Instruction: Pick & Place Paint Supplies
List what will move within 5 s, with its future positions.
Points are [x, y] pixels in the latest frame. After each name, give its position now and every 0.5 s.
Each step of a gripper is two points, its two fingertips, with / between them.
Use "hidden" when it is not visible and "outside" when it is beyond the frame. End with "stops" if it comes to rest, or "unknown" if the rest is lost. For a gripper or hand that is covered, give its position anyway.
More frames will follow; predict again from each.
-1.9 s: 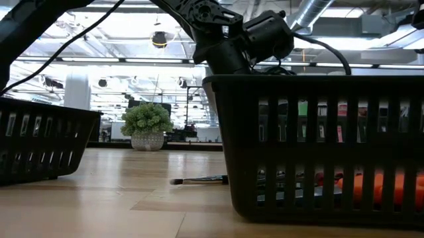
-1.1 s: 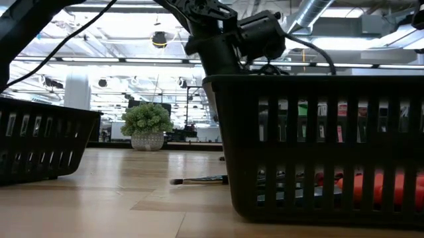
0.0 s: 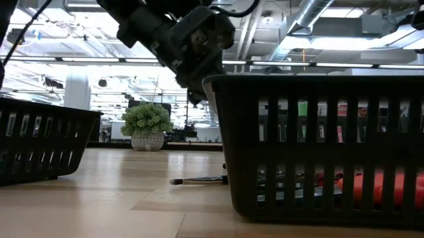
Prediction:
dark paintbrush: [260, 166] [260, 166] [260, 166] [260, 166] hidden hidden hidden hidden hidden [242, 159] [242, 159]
robot's left gripper: [244, 105]/[244, 104] [251, 149]/[253, 144] [251, 174]/[251, 179] [241, 188]/[241, 188] [241, 189]/[241, 189] [267, 178]/[267, 178] [281, 173]/[281, 173] [263, 176]/[263, 176] [225, 178]/[225, 178] [210, 177]/[211, 178] [209, 177]/[209, 177]

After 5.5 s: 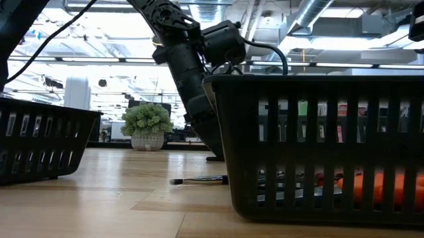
dark paintbrush: [242, 159] [249, 153] hidden [132, 55] hidden hidden hidden hidden hidden hidden hidden
black slotted basket: [41, 140] [41, 140] [41, 140] [41, 140] [37, 129] [31, 110] [27, 100] [30, 125] [32, 141] stops
robot's left gripper: [212, 176]/[212, 176] [227, 152]/[227, 152] [235, 143]/[235, 143] [181, 78]/[180, 78] [34, 27]/[33, 27] outside outside outside [141, 62]/[128, 43] [186, 137]/[177, 133] [235, 154]/[234, 158]

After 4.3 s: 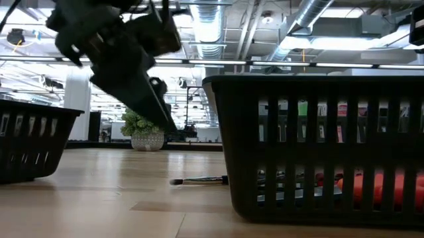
black paintbrush with silver ferrule: [233, 179] [233, 179] [233, 179] [233, 179] [223, 176] [208, 170] [214, 167] [222, 171] [223, 172] hidden hidden
robot's left gripper: [172, 129]/[163, 121] [217, 146]/[214, 146] [253, 148]/[252, 149] [265, 150]/[262, 150] [274, 169]/[271, 174] [251, 169]/[249, 177] [236, 161]/[235, 169] [209, 105]/[206, 109] [220, 136]/[199, 148] [233, 153]/[219, 163] [242, 143]/[237, 151]

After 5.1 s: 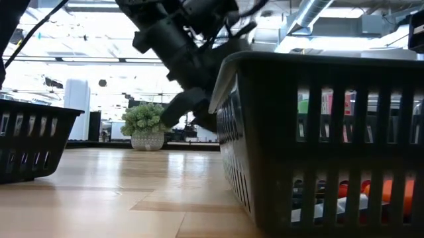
robot's left gripper: [249, 136]/[243, 144] [265, 122]/[263, 125] [285, 81]/[283, 74] [233, 22]/[224, 7] [225, 24]/[217, 10] [225, 24]/[217, 11] [225, 24]/[217, 11] [221, 32]/[212, 19] [216, 52]/[208, 42] [186, 29]/[178, 16] outside
robot's right gripper: outside [398, 39]/[382, 49] [402, 103]/[389, 110] outside outside outside/[422, 168] outside/[423, 176] outside [395, 155]/[395, 155] [317, 84]/[317, 84] [247, 10]/[247, 10]

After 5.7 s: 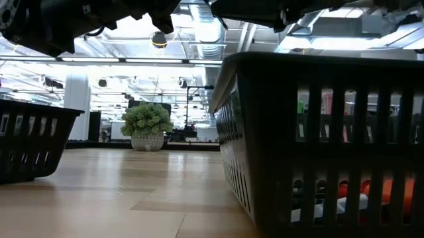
black paintbrush with silver ferrule: [207, 3] [200, 7] [166, 21] [91, 50] [19, 66] hidden hidden hidden hidden hidden hidden
black slotted basket: [32, 141] [32, 141] [32, 141] [32, 141] [32, 141] [28, 141] [24, 141] stops
robot's left gripper: outside outside outside [118, 23]/[117, 22] [45, 53]/[43, 51] [3, 130]/outside [8, 87]/outside outside outside outside outside
robot's right gripper: [213, 10]/[213, 10] [212, 9]/[212, 9] [224, 37]/[225, 41] [308, 9]/[296, 26] outside/[409, 63] outside outside outside outside outside outside

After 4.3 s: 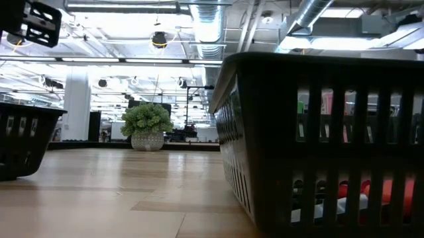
robot's left gripper: outside outside [39, 7]/outside [70, 18]/[50, 10] [82, 21]/[66, 14] [108, 45]/[100, 40] [136, 61]/[136, 58] [125, 52]/[124, 50] [103, 43]/[96, 38] [117, 63]/[115, 60] [120, 70]/[119, 67]
robot's right gripper: outside outside outside outside outside [374, 35]/[374, 35] [342, 53]/[342, 53] [349, 53]/[349, 53] [352, 51]/[351, 51] [342, 56]/[342, 56] [335, 63]/[334, 63]

